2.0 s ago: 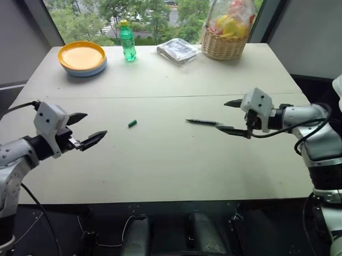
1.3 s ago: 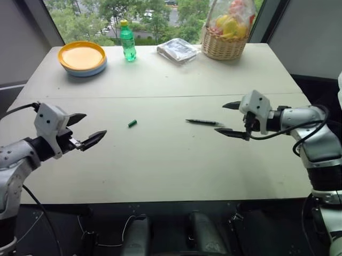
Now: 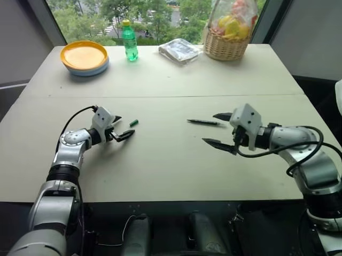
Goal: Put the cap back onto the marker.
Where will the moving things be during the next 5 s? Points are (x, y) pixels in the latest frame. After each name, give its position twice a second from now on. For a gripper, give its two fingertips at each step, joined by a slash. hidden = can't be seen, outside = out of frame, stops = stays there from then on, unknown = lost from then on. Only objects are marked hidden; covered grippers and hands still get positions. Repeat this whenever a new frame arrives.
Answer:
green marker cap: (134, 123) (136, 123) (138, 122) (139, 124) (135, 113) (128, 122) (127, 120) (126, 118) (126, 118) (126, 122) (133, 121)
dark marker pen: (206, 123) (208, 123) (210, 123) (208, 123) (205, 123) (206, 123) (205, 123) (205, 123) (204, 124) (201, 124) (195, 123)
left gripper: (122, 117)/(135, 130) (128, 115)/(141, 128) (134, 117)/(144, 127) (138, 122)/(142, 125) (135, 111)/(138, 115) (127, 120)/(130, 124) (126, 118)/(130, 122) (125, 117)/(129, 121) (125, 117)/(128, 121) (125, 119)/(128, 124) (132, 119)/(135, 124)
right gripper: (213, 116)/(202, 139) (213, 115)/(204, 139) (213, 115)/(204, 139) (213, 115)/(204, 138) (213, 99)/(202, 118) (208, 111)/(199, 126) (208, 115)/(200, 129) (208, 117)/(200, 131) (205, 121)/(203, 126) (203, 122)/(201, 126) (196, 121)/(195, 125)

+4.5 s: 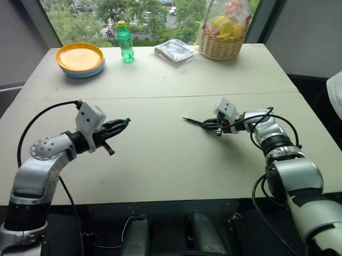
green marker cap: (126, 122) (133, 121) (140, 121) (144, 122) (146, 123) (149, 124) (150, 124) (151, 125) (152, 126) stops
dark marker pen: (201, 124) (195, 123) (188, 122) (182, 119) (179, 119) (179, 121) (179, 122) stops
left gripper: (125, 119)/(128, 124) (132, 119)/(135, 124) (140, 119)/(142, 123) (144, 119)/(145, 124) (146, 121)/(148, 125) (149, 121)/(150, 126) (151, 122)/(151, 127) (151, 123)/(152, 128) (153, 123)/(154, 128) stops
right gripper: (203, 122)/(201, 126) (196, 121)/(195, 125) (189, 121)/(189, 124) (184, 117)/(183, 121) (180, 117)/(180, 122) (181, 118)/(181, 123) (180, 119)/(180, 124) (179, 120)/(179, 125) stops

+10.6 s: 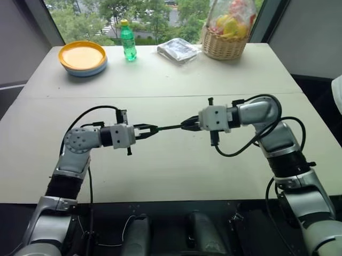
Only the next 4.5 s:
green marker cap: (158, 129) (158, 128) (160, 125) (162, 124) (164, 126) (169, 121) (175, 116) (209, 102) (246, 109) (243, 117)
dark marker pen: (178, 126) (179, 126) (181, 123) (182, 122) (184, 123) (189, 120) (194, 116) (223, 110) (252, 118) (248, 126)
left gripper: (158, 126)/(159, 131) (158, 125)/(159, 130) (160, 123)/(161, 127) (161, 122)/(163, 127) (161, 123)/(163, 129) (147, 115)/(155, 129) (134, 107)/(148, 129) (130, 105)/(147, 123) (140, 107)/(155, 124) (142, 108)/(156, 125)
right gripper: (181, 124)/(181, 128) (181, 123)/(182, 128) (183, 120)/(183, 125) (184, 119)/(184, 124) (185, 121)/(185, 125) (190, 118)/(190, 122) (196, 115)/(196, 119) (227, 110)/(225, 113) (256, 121)/(252, 123) (252, 130)/(247, 132)

